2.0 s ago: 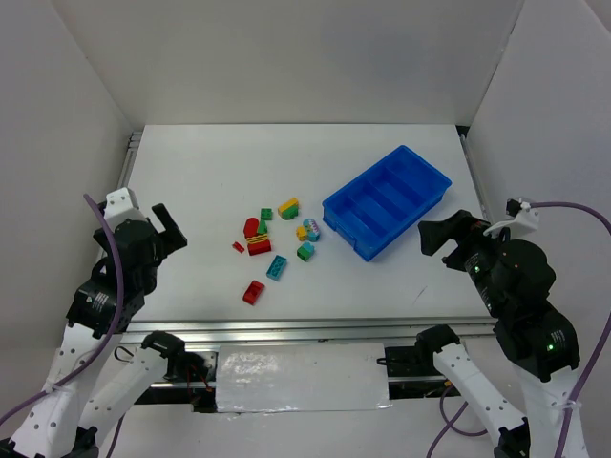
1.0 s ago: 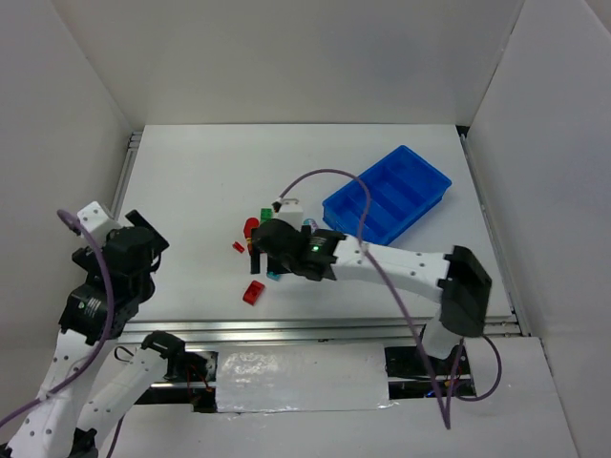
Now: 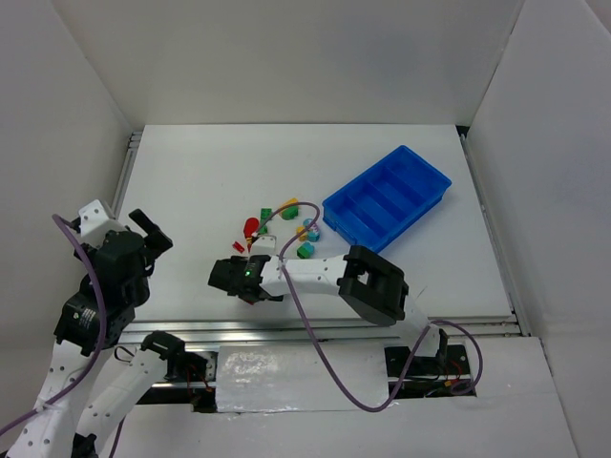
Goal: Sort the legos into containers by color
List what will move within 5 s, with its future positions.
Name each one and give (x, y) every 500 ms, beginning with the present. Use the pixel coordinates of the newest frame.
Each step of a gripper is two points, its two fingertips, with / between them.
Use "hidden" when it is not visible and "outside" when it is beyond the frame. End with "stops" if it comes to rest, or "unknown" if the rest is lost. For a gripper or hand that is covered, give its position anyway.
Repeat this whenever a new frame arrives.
red rectangular brick: (253, 292) (254, 285) (255, 278) (326, 208) (352, 219) stops
red curved brick: (259, 247) hidden hidden (259, 247) (259, 247) (259, 247) (259, 247) (259, 247) (259, 247) (259, 248) (269, 257)
yellow brick with black stripes: (257, 239) hidden hidden (257, 239) (257, 239) (257, 239) (257, 239) hidden hidden hidden (263, 255)
robot's left gripper: (122, 247)/(157, 224) (124, 246)/(159, 225) (123, 246)/(158, 224) (124, 246)/(159, 224) (130, 242)/(166, 223) (134, 241)/(170, 223) (135, 241)/(171, 223) (136, 241)/(172, 223) (137, 240)/(173, 223) (137, 240)/(174, 223) (161, 236)/(197, 224)
robot's right gripper: (244, 285)/(275, 288) (249, 286)/(257, 287) (230, 278)/(243, 277) (312, 194)/(324, 190) (346, 207)/(357, 204) (339, 209)/(363, 202) (274, 208)/(306, 202) (238, 237)/(269, 231) (241, 244)/(271, 238) (249, 248)/(271, 244) (258, 264)/(279, 251)

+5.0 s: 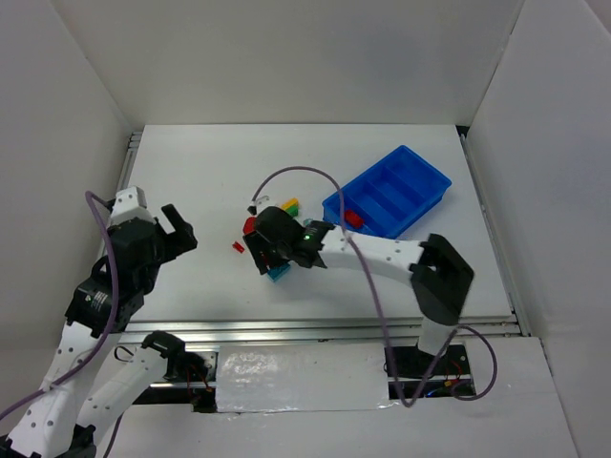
red curved brick: (268, 257) (274, 264) (278, 261) (282, 259) (284, 254) (284, 249) (286, 256) (286, 259) (285, 260) (300, 245) (331, 210)
yellow brick with black stripes: (263, 255) (266, 258) (272, 254) (276, 253) (277, 247) (277, 242) (278, 248) (278, 250) (278, 252) (268, 240) (246, 210)
robot's left gripper: (155, 238)/(191, 224) (242, 243)/(263, 242) (262, 257)/(273, 256) (269, 252)/(274, 252) (269, 247)/(274, 250) (268, 240)/(272, 245) (271, 247)/(271, 257) (272, 248)/(272, 257) (272, 247)/(272, 257) (270, 244)/(272, 253) (235, 212)/(245, 215)
robot's right gripper: (258, 263)/(279, 251) (267, 274)/(285, 254) (268, 273)/(285, 251) (266, 269)/(288, 244) (288, 264)/(310, 237) (314, 245)/(332, 227) (298, 259)/(300, 238) (290, 259)/(288, 248) (285, 261)/(284, 251) (290, 266)/(290, 256) (334, 205)/(345, 206)

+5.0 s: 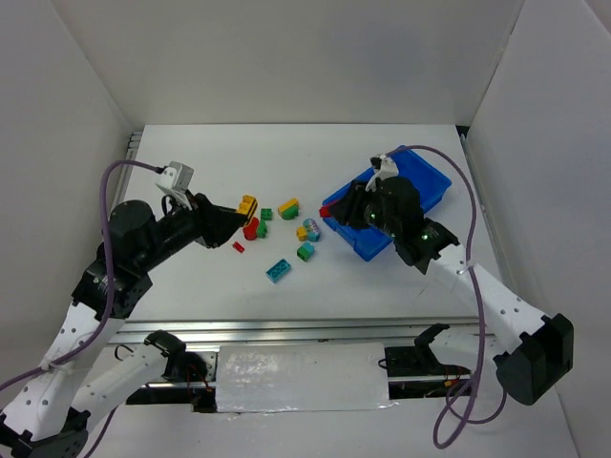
red curved brick: (330, 210) (348, 220) (365, 231) (363, 230) hidden hidden hidden (362, 229) stops
yellow brick with black stripes: (246, 209) (241, 222) (236, 235) (267, 255) (262, 258) (258, 261) (259, 257) (344, 211) (377, 205) stops
robot's left gripper: (238, 212)/(248, 215) (221, 236)/(233, 239) (225, 238)/(237, 242) (257, 252)/(264, 259) (254, 255)/(259, 266) (252, 256)/(257, 268) (239, 240)/(259, 265) (193, 228)/(227, 232) (187, 230)/(222, 230) stops
robot's right gripper: (329, 207)/(340, 208) (363, 210)/(375, 214) (352, 204)/(377, 214) (306, 215)/(327, 216) (263, 257)/(279, 263) (253, 252)/(259, 255) (253, 249)/(259, 253) (347, 194)/(356, 201) (386, 199)/(395, 205) stops

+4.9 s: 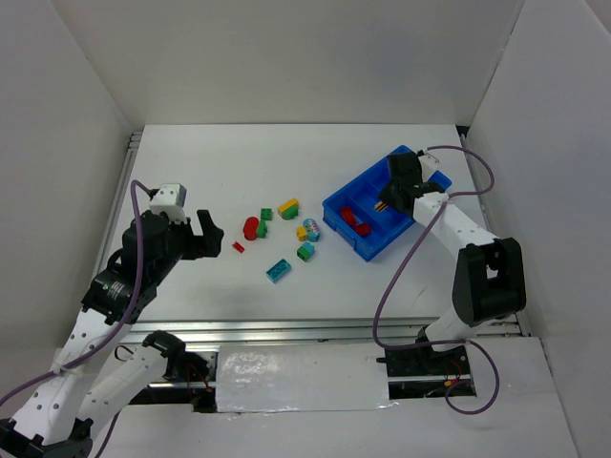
yellow brick with black stripes: (382, 204) (381, 202) (380, 201) (375, 201) hidden hidden (370, 202) stops
teal oval printed brick: (311, 230) (311, 230) (311, 230) (311, 230) (311, 230) (311, 230) (311, 230) (309, 231) hidden (279, 240) (280, 241)
small yellow brick: (302, 233) (302, 233) (302, 233) (302, 233) (302, 233) (302, 233) (302, 233) (300, 233) (281, 234) (269, 243) (269, 248)
robot's left gripper: (187, 230)/(222, 230) (187, 230)/(222, 230) (187, 230)/(222, 230) (188, 230)/(223, 230) (189, 230)/(224, 231) (191, 231)/(225, 231) (192, 231)/(227, 232) (193, 231)/(227, 232) (195, 232)/(229, 232) (232, 233)/(256, 226) (263, 249)/(277, 242)
robot's right gripper: (387, 195)/(395, 202) (385, 194)/(394, 200) (385, 192)/(393, 198) (377, 187)/(392, 198) (354, 173)/(383, 187) (297, 218)/(327, 211) (291, 229)/(319, 219) (297, 234)/(316, 227) (291, 235)/(311, 227) (267, 252)/(285, 235) (267, 253)/(284, 235)

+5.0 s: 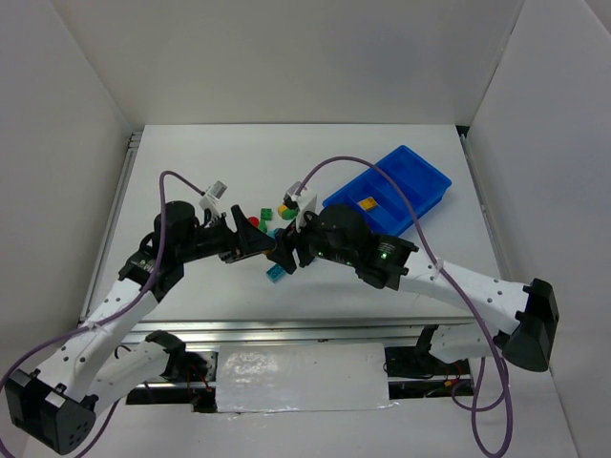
teal oval printed brick: (280, 240) (281, 242) (283, 245) (285, 254) (289, 265) (304, 255) (336, 226) (374, 194) (395, 187) (391, 192) (391, 192)
small yellow brick: (269, 248) hidden hidden (276, 265) (278, 274) (275, 275) (263, 269) (250, 260) (243, 256) (246, 257) (294, 229)
robot's left gripper: (263, 249)/(277, 242) (271, 245)/(278, 242) (274, 243)/(280, 245) (276, 254)/(279, 262) (282, 266)/(282, 276) (281, 262)/(282, 273) (263, 248)/(268, 261) (241, 246)/(252, 254) (240, 246)/(251, 253) (244, 245)/(255, 253) (277, 228)/(287, 232)
robot's right gripper: (267, 253)/(284, 235) (267, 250)/(285, 232) (283, 253)/(301, 229) (298, 263)/(306, 238) (290, 267)/(288, 246) (295, 260)/(294, 250) (331, 200)/(340, 198) (398, 163)/(407, 170) (390, 168)/(408, 180) (388, 163)/(414, 182) (371, 192)/(396, 205)

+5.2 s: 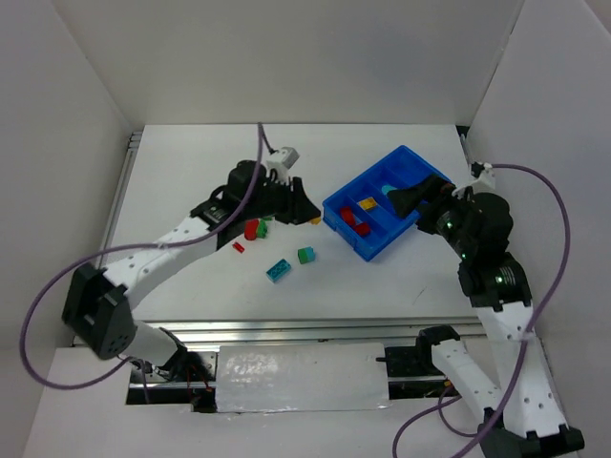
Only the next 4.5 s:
small yellow brick: (314, 218) (370, 185) (378, 200) (381, 221) (381, 221) hidden hidden hidden hidden hidden
yellow and green brick stack: hidden (288, 208) hidden hidden (288, 208) (288, 208) hidden hidden (316, 193) (323, 215)
robot's left gripper: (310, 210)/(320, 213) (363, 176)/(374, 180) (372, 188)/(383, 192) (360, 179)/(384, 188) (274, 155)/(306, 161) (272, 201)/(292, 216) (280, 206)/(295, 218) (283, 206)/(294, 214) (304, 185)/(316, 202) (317, 213)/(327, 232)
robot's right gripper: (389, 190)/(415, 202) (398, 199)/(424, 210) (398, 207)/(423, 216) (396, 209)/(420, 217) (382, 212)/(406, 219) (374, 216)/(397, 221) (371, 217)/(394, 221) (369, 218)/(391, 222) (363, 211)/(380, 220) (328, 218)/(343, 224)

